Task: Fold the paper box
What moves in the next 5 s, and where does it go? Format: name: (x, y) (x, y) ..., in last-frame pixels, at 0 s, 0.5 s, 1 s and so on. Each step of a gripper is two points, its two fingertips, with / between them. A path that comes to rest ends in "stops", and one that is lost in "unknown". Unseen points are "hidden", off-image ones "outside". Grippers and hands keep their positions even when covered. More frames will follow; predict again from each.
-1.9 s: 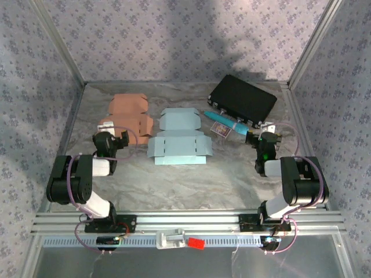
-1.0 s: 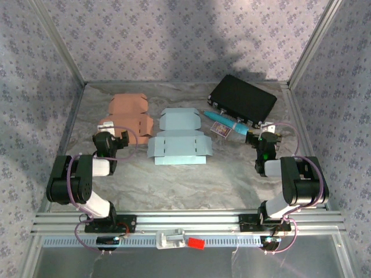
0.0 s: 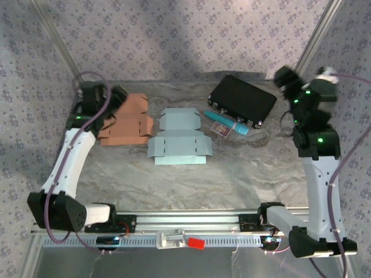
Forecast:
light blue paper box: (180, 138) (180, 138) (180, 138) (180, 138) (179, 137) (179, 136) (179, 135) (179, 133) (180, 133) (182, 132) (183, 130)
robot's left gripper: (113, 106)/(122, 93) (138, 150)/(146, 143) (146, 144)/(152, 138) (149, 148)/(154, 142) (152, 152)/(157, 148) (152, 153)/(158, 149) (148, 151)/(158, 143) (147, 165)/(153, 149) (153, 152)/(154, 140) (151, 144)/(151, 142) (152, 136)/(152, 136)
robot's right gripper: (284, 69)/(299, 85) (208, 151)/(217, 162) (204, 152)/(208, 162) (206, 148)/(208, 157) (206, 145)/(207, 152) (207, 146)/(208, 149) (208, 141)/(208, 142) (207, 139)/(207, 139) (208, 138)/(208, 138) (209, 138)/(209, 138) (209, 130)/(210, 144)

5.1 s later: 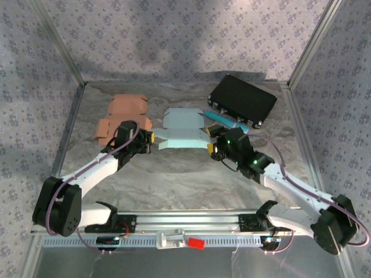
light blue paper box: (183, 130) (185, 131) (185, 130) (185, 127) (188, 122) (193, 131) (194, 148) (192, 153) stops
robot's left gripper: (153, 136)/(153, 135) (155, 135)/(155, 135) (156, 136)/(156, 136) (155, 136)/(155, 135) (152, 130)/(153, 114) (135, 120)/(141, 104) (153, 117)/(160, 105) (162, 131)/(170, 120) (169, 136)/(176, 126) (159, 134)/(168, 123) (143, 149)/(150, 145)
robot's right gripper: (208, 130)/(208, 145) (191, 140)/(193, 152) (187, 140)/(188, 147) (187, 139)/(187, 140) (190, 122)/(190, 122) (198, 114)/(198, 114) (193, 126)/(193, 126) (187, 128)/(188, 129) (186, 128)/(186, 128) (185, 130)/(185, 131) (184, 132)/(184, 132)

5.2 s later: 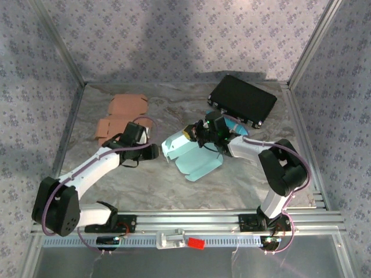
light blue paper box: (192, 152) (195, 154) (197, 155) (196, 154) (195, 152) (193, 151) (192, 151) (192, 151) (193, 151) (188, 152) (182, 152)
robot's left gripper: (148, 154)/(156, 153) (148, 157)/(156, 158) (155, 156)/(164, 159) (165, 157)/(173, 160) (169, 155)/(175, 158) (168, 153)/(175, 156) (168, 153)/(175, 156) (168, 151)/(175, 152) (170, 149)/(173, 149) (166, 147)/(168, 147) (158, 144)/(159, 144)
robot's right gripper: (183, 131)/(184, 131) (187, 136)/(187, 136) (187, 136)/(187, 136) (188, 137)/(188, 137) (187, 136)/(187, 137) (185, 136)/(185, 136) (183, 137)/(183, 137) (182, 136)/(182, 136) (182, 134)/(182, 135) (181, 134)/(183, 140) (202, 119)/(206, 128)

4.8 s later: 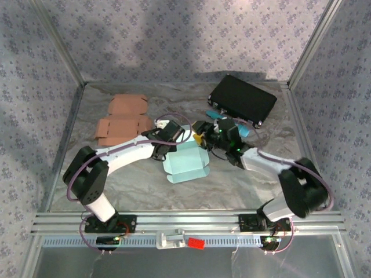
light blue paper box: (184, 153) (180, 151) (180, 153) (182, 144) (184, 133) (184, 129) (184, 130) (184, 131) (186, 133) (188, 134) (191, 134)
robot's left gripper: (164, 143)/(165, 143) (157, 143)/(158, 143) (157, 144)/(159, 144) (158, 139)/(159, 139) (165, 124)/(166, 124) (169, 125)/(170, 124) (169, 125)/(170, 124) (169, 125)/(170, 125) (169, 126)/(170, 126) stops
robot's right gripper: (191, 127)/(194, 135) (199, 113)/(205, 121) (189, 123)/(198, 129) (188, 117)/(196, 122) (223, 103)/(228, 107) (214, 110)/(219, 112) (206, 110)/(210, 111) (199, 114)/(204, 114) (199, 115)/(202, 115) (202, 118)/(202, 118) (204, 115)/(206, 115)

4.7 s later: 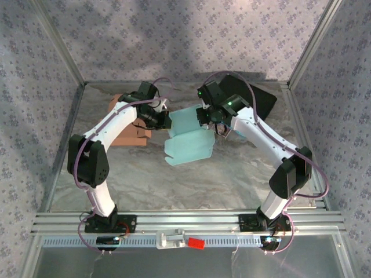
light blue paper box: (189, 135) (192, 134) (194, 132) (196, 131) (198, 129) (199, 128) (198, 127) (199, 127) (198, 130) (195, 134) (193, 135)
robot's left gripper: (170, 128)/(170, 128) (171, 128)/(171, 128) (172, 128)/(173, 127) (173, 127)/(174, 126) (174, 126)/(175, 126) (175, 124)/(176, 124) (176, 123)/(177, 123) (176, 123)/(177, 123) (177, 123)/(178, 123) (176, 127)/(177, 127) (175, 128)/(176, 127)
robot's right gripper: (204, 117)/(206, 116) (205, 114)/(207, 113) (206, 112)/(208, 112) (207, 109)/(210, 108) (208, 107)/(211, 107) (210, 106)/(213, 105) (209, 103)/(214, 101) (210, 102)/(211, 101) (210, 103)/(215, 101) (208, 112)/(216, 110) (206, 116)/(213, 114)

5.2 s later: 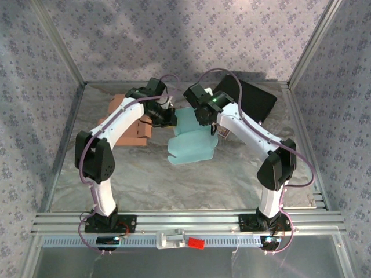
light blue paper box: (192, 135) (193, 137) (195, 135) (195, 134) (194, 134) (196, 134) (195, 145) (196, 149) (196, 153) (197, 156) (197, 156)
robot's left gripper: (174, 126)/(175, 126) (172, 128)/(173, 128) (172, 128)/(173, 128) (173, 127)/(174, 126) (173, 127)/(173, 127) (174, 126)/(175, 126) (175, 137)/(176, 136) (173, 150)/(179, 149) (172, 146)/(178, 144) (174, 147)/(178, 145) (177, 148)/(179, 147)
robot's right gripper: (208, 117)/(215, 115) (209, 122)/(214, 120) (209, 121)/(210, 120) (209, 119)/(213, 118) (208, 120)/(214, 119) (211, 119)/(212, 118) (211, 130)/(212, 130) (212, 146)/(213, 146) stops

